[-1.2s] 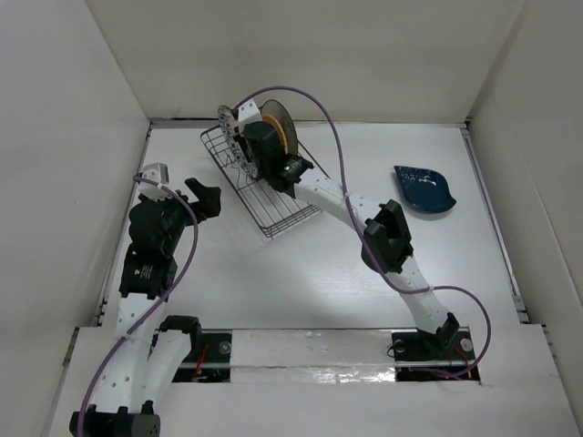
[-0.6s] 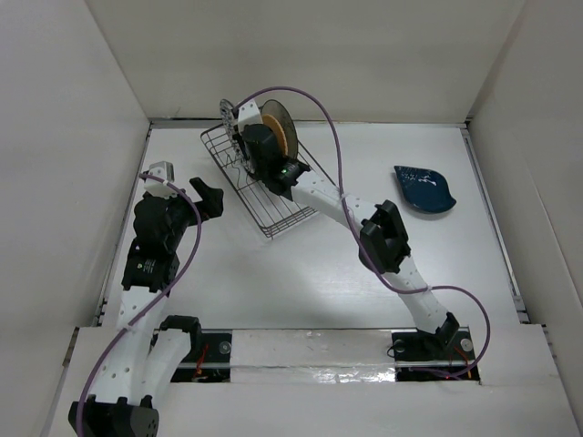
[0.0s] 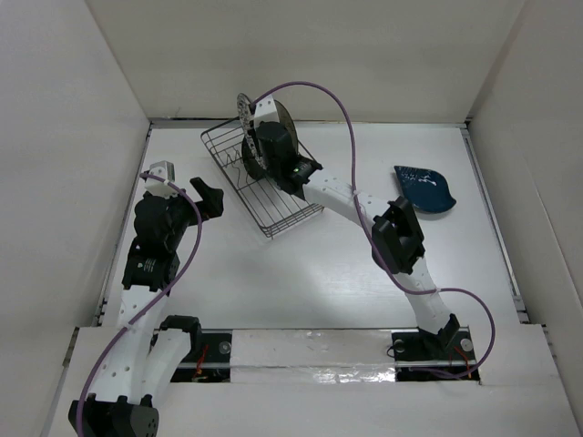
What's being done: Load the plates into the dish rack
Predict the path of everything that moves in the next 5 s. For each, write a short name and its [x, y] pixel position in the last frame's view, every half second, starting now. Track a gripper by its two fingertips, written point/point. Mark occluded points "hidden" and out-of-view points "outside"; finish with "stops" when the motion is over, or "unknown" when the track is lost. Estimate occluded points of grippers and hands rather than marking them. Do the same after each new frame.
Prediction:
blue-and-white patterned plate: [251, 132] [250, 136] [244, 149] stops
dark blue leaf-shaped plate: [424, 189] [424, 189] [424, 189] [424, 189] [424, 189] [420, 191] [401, 191] [390, 190] [353, 160] [282, 127] [232, 138]
robot's left gripper: [189, 196]/[221, 189] [189, 196]/[221, 189] [189, 196]/[221, 189] [203, 193]/[209, 192] [212, 194]/[214, 194] [216, 197]/[219, 197] [216, 198]/[219, 198] [215, 198]/[218, 198] [211, 198]/[218, 198] [205, 197]/[214, 197] [200, 196]/[210, 196]
robot's right gripper: [265, 129]/[268, 128] [263, 133]/[266, 132] [255, 151]/[258, 150] [297, 120]/[301, 120] [428, 138]/[446, 155] [433, 161]/[447, 178] [409, 190]/[419, 202] [405, 196]/[408, 200] [399, 184]/[399, 184] [289, 97]/[289, 97] [253, 127]/[254, 127]

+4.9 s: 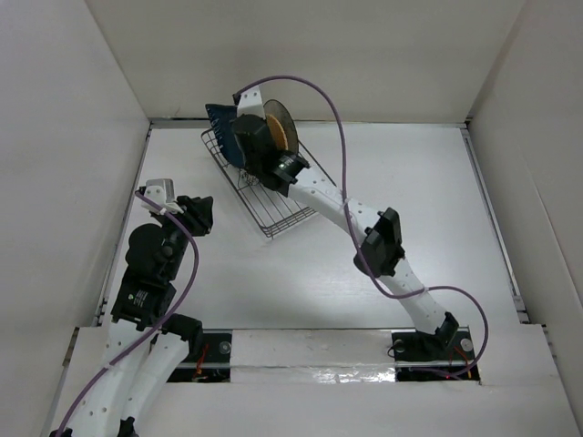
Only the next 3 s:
dark blue leaf-shaped plate: [230, 136] [237, 145] [238, 151] [236, 155] [234, 159] stops
robot's left gripper: [201, 196]/[210, 196] [201, 197]/[210, 196] [201, 197]/[210, 197] [198, 197]/[208, 196] [197, 197]/[207, 196] [188, 197]/[203, 194] [187, 197]/[212, 193]
robot's right gripper: [254, 122]/[254, 122] [252, 132]/[252, 132] [248, 140]/[248, 140] [246, 146]/[246, 146] [236, 160]/[240, 159] [222, 155]/[252, 147] [343, 156]/[370, 157]

